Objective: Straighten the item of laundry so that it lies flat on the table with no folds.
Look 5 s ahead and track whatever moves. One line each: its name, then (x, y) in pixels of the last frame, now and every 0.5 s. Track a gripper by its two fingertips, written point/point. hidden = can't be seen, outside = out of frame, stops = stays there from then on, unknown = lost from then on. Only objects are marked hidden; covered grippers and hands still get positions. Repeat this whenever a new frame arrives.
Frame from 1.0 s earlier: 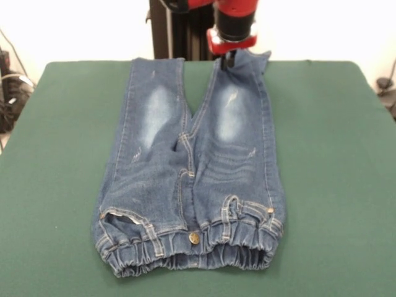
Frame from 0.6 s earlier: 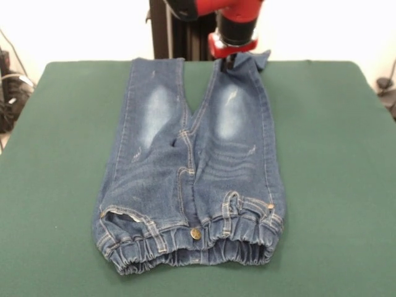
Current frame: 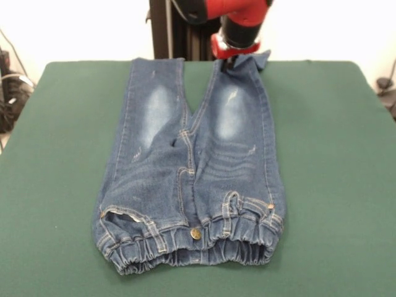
gripper: (226, 70)/(226, 70) (227, 70)/(224, 71) (227, 70)/(224, 70) (227, 68)/(223, 69) (232, 61)/(216, 63) (235, 60)/(218, 62) (247, 68)/(231, 71) stops

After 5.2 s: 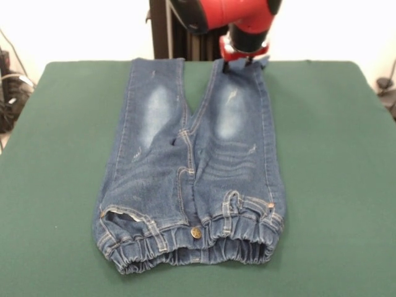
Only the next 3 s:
gripper: (244, 68)/(228, 71) (240, 68)/(224, 70) (232, 62)/(216, 64) (225, 38)/(207, 39) (230, 28)/(211, 29) (230, 31)/(209, 32) (222, 48)/(200, 49)

